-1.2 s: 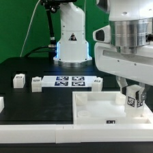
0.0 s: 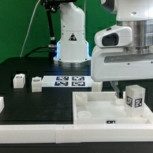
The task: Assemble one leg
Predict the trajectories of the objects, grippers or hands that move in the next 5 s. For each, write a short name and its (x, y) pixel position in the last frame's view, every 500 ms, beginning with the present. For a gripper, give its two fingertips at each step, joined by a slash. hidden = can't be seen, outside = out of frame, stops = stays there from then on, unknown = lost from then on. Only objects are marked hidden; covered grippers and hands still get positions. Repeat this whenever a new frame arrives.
white tagged table leg: (135, 102) (135, 102) (134, 101) (134, 101) (134, 101) (134, 101) (134, 102) (133, 102) (133, 102) (126, 102) (117, 101)
white square tabletop: (110, 109) (110, 109) (110, 109) (110, 109) (110, 109) (110, 109) (109, 109) (108, 109) (108, 109) (102, 107) (95, 105)
gripper: (123, 97)/outside (126, 98)/(147, 95) (128, 97)/(142, 97) (129, 95)/(140, 99) (125, 94)/(145, 101) (119, 96)/(149, 99) (121, 99)/(150, 96) (123, 100)/(142, 95) (128, 98)/(140, 97) (123, 97)/(136, 99) (110, 94)/(121, 99)

